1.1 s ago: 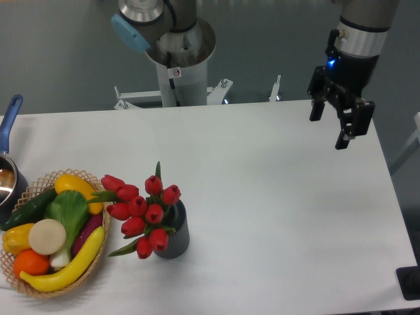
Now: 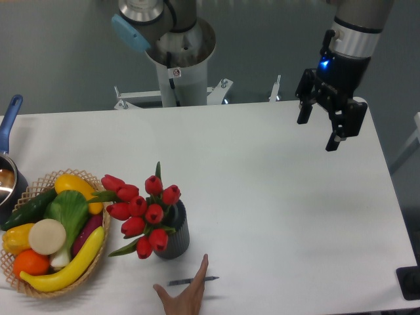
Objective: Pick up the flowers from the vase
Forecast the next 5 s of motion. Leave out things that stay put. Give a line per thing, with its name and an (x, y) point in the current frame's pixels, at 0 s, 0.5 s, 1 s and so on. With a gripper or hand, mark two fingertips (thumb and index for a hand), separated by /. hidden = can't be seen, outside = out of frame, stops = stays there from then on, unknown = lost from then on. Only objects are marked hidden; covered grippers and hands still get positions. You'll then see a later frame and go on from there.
red tulip bouquet: (142, 212) (142, 211) (137, 219) (146, 232) (146, 232) (146, 232) (146, 232) (146, 232) (146, 232) (145, 231) (143, 229)
dark gray ribbed vase: (166, 228) (165, 226) (161, 234) (165, 242) stops
human hand: (156, 286)/(206, 255) (144, 261)/(190, 236) (148, 260)/(186, 230) (164, 311)/(196, 274) outside outside outside outside outside outside outside
gripper: (328, 149)/(301, 124) (318, 152)/(287, 127) (305, 158)/(266, 135) (281, 170)/(246, 145) (236, 193)/(204, 163) (209, 205)/(179, 173) (192, 224)/(164, 191) (180, 237)/(155, 204) (173, 240)/(148, 208) (165, 238)/(149, 215) (162, 237)/(149, 219)

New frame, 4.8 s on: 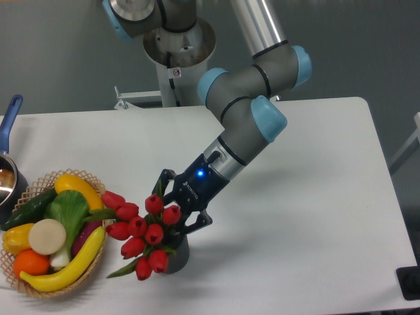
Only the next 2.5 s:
red tulip bouquet: (143, 230) (142, 229) (142, 230) (145, 218) (157, 202) (186, 189)
gripper: (163, 237)/(149, 218) (162, 236)/(149, 219) (160, 235)/(150, 221) (160, 226)/(147, 211) (167, 214)/(152, 198) (193, 199)/(175, 181)

